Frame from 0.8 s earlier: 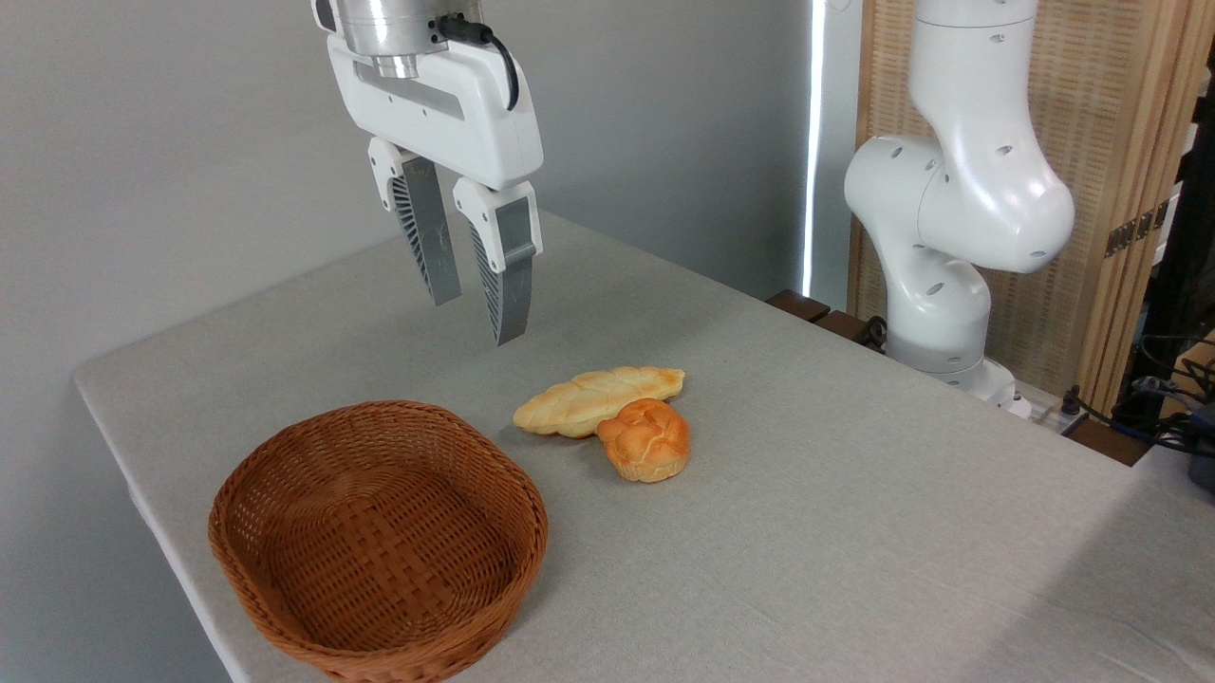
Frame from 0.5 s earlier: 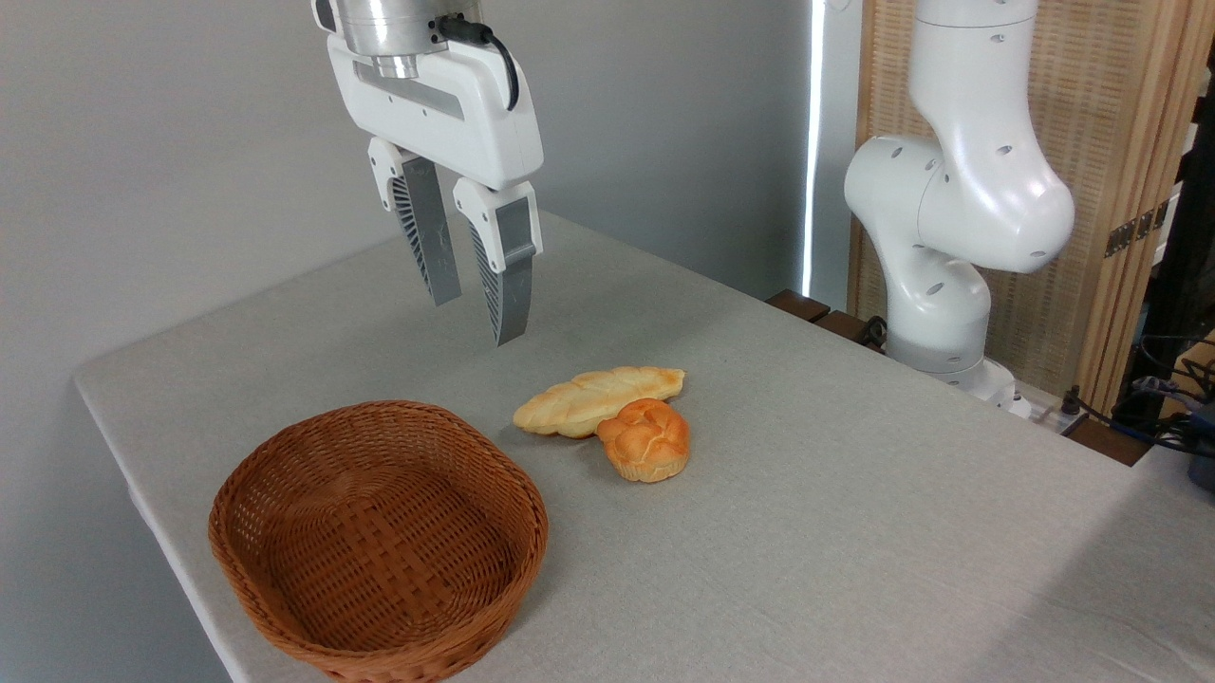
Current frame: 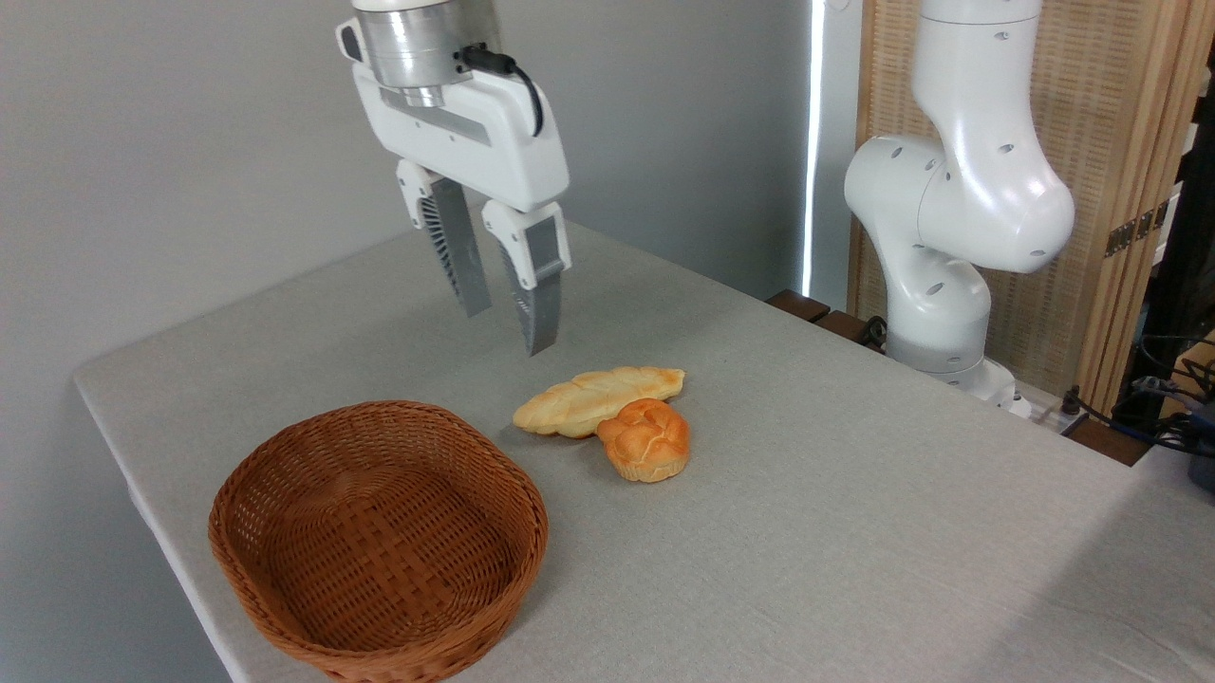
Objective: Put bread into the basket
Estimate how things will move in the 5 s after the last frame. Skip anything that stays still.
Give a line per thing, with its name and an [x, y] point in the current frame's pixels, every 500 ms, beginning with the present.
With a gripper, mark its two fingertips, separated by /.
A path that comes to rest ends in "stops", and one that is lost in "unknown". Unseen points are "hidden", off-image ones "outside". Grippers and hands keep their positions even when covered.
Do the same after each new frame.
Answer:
round orange bread roll: [645, 440] [645, 440] [645, 440] [645, 440] [645, 440] [645, 440] [645, 440] [645, 440] [645, 441] [643, 443] [597, 439]
white gripper with gray fingers: [478, 311]/[543, 351] [539, 309]/[607, 347] [576, 338]/[640, 380] [613, 366]/[673, 413] [619, 393]/[666, 445] [630, 406]/[667, 456] [633, 413]/[669, 463] [635, 419]/[669, 467] [637, 425]/[665, 461] [636, 428]/[661, 459] [589, 422]/[618, 454]

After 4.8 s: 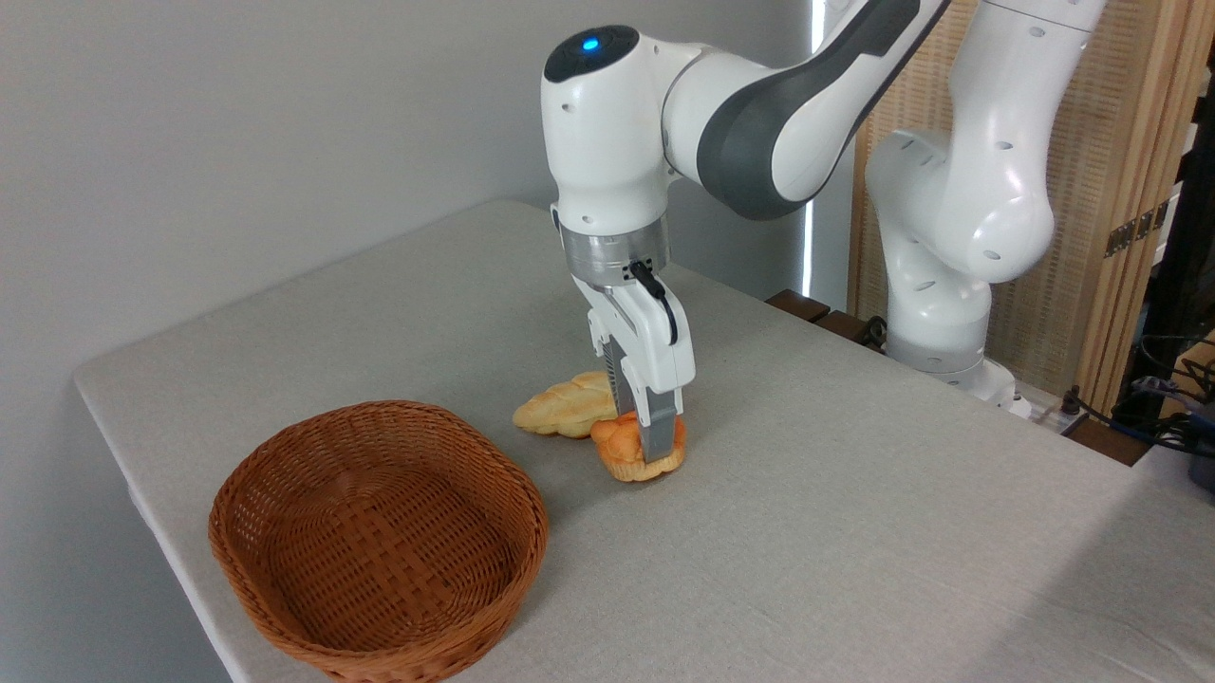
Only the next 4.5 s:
round orange bread roll: [640, 444] [532, 433] [424, 422] [380, 434] [353, 452] [333, 470] [349, 486] [361, 499] stops
white gripper with gray fingers: [632, 427]/[659, 459] [523, 415]/[556, 446] [415, 403]/[453, 433] [368, 414]/[412, 447] [338, 432]/[386, 467] [310, 442]/[363, 481] [296, 425]/[355, 469] [306, 398]/[373, 444] [410, 327]/[491, 368] [429, 325]/[510, 359]

